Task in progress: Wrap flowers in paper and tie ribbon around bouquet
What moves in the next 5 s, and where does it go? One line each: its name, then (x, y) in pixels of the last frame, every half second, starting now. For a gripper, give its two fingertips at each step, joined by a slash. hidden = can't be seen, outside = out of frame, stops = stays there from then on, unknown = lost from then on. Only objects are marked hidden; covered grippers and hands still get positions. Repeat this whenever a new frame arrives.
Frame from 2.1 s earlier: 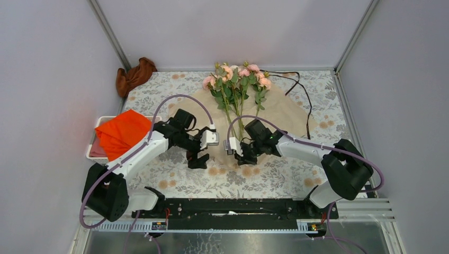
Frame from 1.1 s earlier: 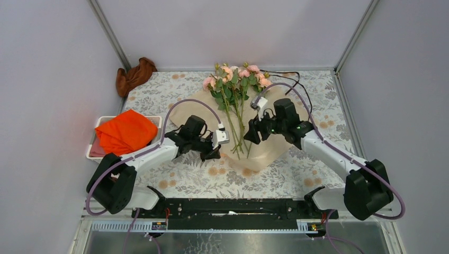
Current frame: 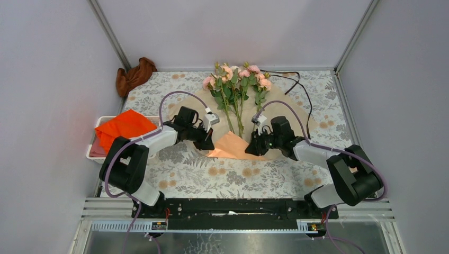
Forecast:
robot's left gripper: (214, 148)/(214, 148) (205, 141)/(211, 150) (206, 148)/(206, 148) (198, 148)/(203, 155) (221, 140)/(224, 146) (220, 143)/(223, 147) (219, 143)/(222, 147) (207, 146)/(210, 151) (186, 146)/(190, 151) (229, 144)/(230, 144) (214, 151)/(214, 151)
robot's right gripper: (245, 151)/(246, 150) (248, 140)/(248, 140) (251, 139)/(251, 139) (252, 137)/(252, 137) (250, 136)/(250, 136) (255, 133)/(259, 132) (249, 144)/(249, 144) (258, 146)/(258, 146) stops

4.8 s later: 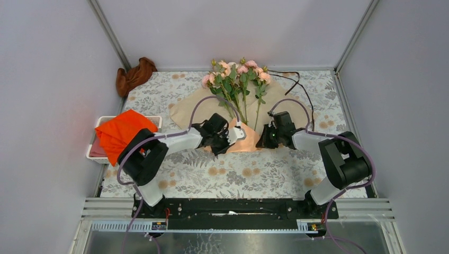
robot's left gripper: (225, 152)/(225, 152) (199, 151)/(199, 151) (230, 130)/(230, 130) (237, 135)/(237, 136) (237, 136)/(237, 136) (246, 137)/(248, 139) (252, 140)/(254, 143) (252, 141)/(254, 144) (251, 140)/(253, 143) (232, 122)/(240, 133) (224, 135)/(232, 143)
robot's right gripper: (257, 146)/(257, 146) (259, 146)/(259, 146) (259, 146)/(259, 146) (266, 149)/(271, 150) (266, 146)/(273, 152) (272, 146)/(273, 147) (276, 148)/(276, 148) (269, 144)/(275, 149) (273, 146)/(273, 146) stops

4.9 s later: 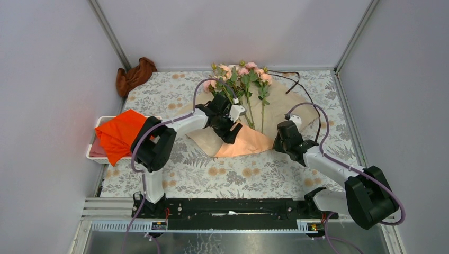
peach and beige wrapping paper: (244, 117) (245, 116) (245, 116) (233, 115) (228, 115) (227, 115) (227, 115) (227, 116) (225, 118) (221, 121) (220, 121)
bunch of pink flowers: (239, 97) (240, 98) (240, 98) (240, 98) (239, 99) (239, 99) (239, 99) (239, 100) (237, 102) (234, 105) (233, 105)
robot's left gripper: (225, 133)/(233, 142) (234, 141)/(234, 141) (232, 137)/(232, 137) (232, 137)/(232, 137) (232, 137)/(232, 137) (223, 130)/(230, 134) (219, 100)/(231, 106) (235, 109)/(245, 114) (224, 115)/(224, 115) (218, 124)/(218, 124) (219, 125)/(219, 125)
robot's right gripper: (275, 144)/(275, 144) (271, 140)/(271, 140) (274, 140)/(274, 140) (254, 139)/(255, 139) (246, 142)/(246, 142) (242, 147)/(242, 147) (241, 146)/(241, 146) (241, 146)/(241, 146) (241, 153)/(243, 150) (231, 146)/(234, 144) (242, 159)/(243, 159)

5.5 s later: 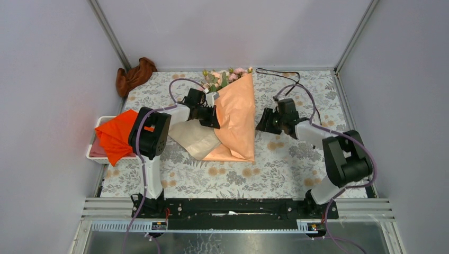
peach and beige wrapping paper: (217, 121) (219, 123) (223, 129) (227, 134) (227, 135) (227, 135) (227, 135) (227, 135) (228, 135) (230, 135) (236, 134)
bunch of pink flowers: (229, 105) (231, 106) (236, 111) (241, 115) stops
robot's left gripper: (219, 126)/(219, 126) (219, 127)/(219, 127) (225, 136)/(225, 136) (225, 137)/(225, 137) (225, 136)/(226, 136) (181, 128)/(194, 126) (181, 146)/(194, 139) (179, 153)/(192, 145) (181, 155)/(196, 149) (191, 147)/(191, 147) (205, 137)/(205, 137)
robot's right gripper: (256, 128)/(265, 130) (249, 121)/(251, 122) (260, 137)/(261, 137) (246, 144)/(246, 144) (231, 172)/(231, 172) (228, 170)/(228, 170) stops

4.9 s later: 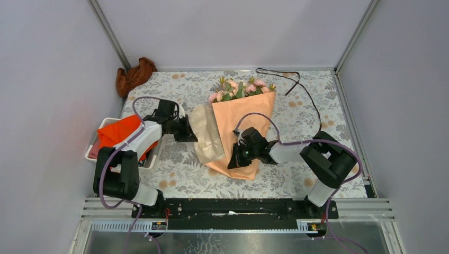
peach and beige wrapping paper: (234, 135) (245, 133) (245, 133) (243, 132) (239, 129) stops
bunch of pink flowers: (242, 116) (243, 115) (243, 115) (242, 114) (238, 111) (238, 111) (237, 107) stops
robot's left gripper: (198, 140)/(198, 140) (233, 134)/(233, 134) (238, 141)/(238, 141) (238, 140)/(238, 140) (251, 133)/(251, 133) (249, 140)/(249, 140) (246, 134)/(246, 134) (248, 137)/(248, 137) stops
robot's right gripper: (229, 167)/(229, 167) (227, 166)/(227, 166) (238, 162)/(238, 162) (260, 143)/(263, 143) (252, 138)/(252, 138) (257, 123)/(261, 124) (246, 116)/(253, 119) (254, 80)/(266, 82) (229, 107)/(244, 104) (240, 110)/(252, 105) (247, 107)/(247, 107)

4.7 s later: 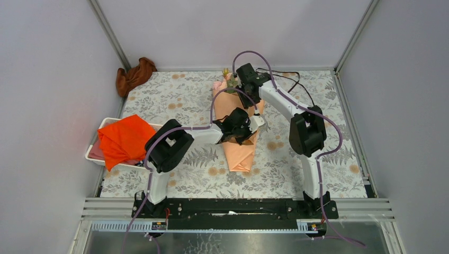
peach and beige wrapping paper: (239, 126) (239, 126) (244, 127) (249, 128) (251, 128) (252, 128) (252, 128) (252, 129) (252, 131) stops
bunch of pink flowers: (237, 107) (238, 107) (243, 108) (249, 108) (251, 109) (252, 109) (252, 109) (252, 110) stops
robot's left gripper: (248, 137)/(248, 137) (245, 134)/(250, 144) (247, 136)/(248, 140) (250, 148)/(251, 151) (254, 148)/(255, 155) (255, 147)/(255, 156) (255, 146)/(255, 156) (254, 165)/(252, 176) (248, 149)/(248, 151) (237, 157)/(237, 158) (244, 180)/(244, 182)
robot's right gripper: (246, 107)/(250, 106) (250, 107)/(250, 107) (255, 107)/(255, 107) (256, 107)/(256, 107) (280, 104)/(287, 105) (267, 119)/(281, 124) (265, 123)/(266, 124) (265, 125)/(265, 125) stops

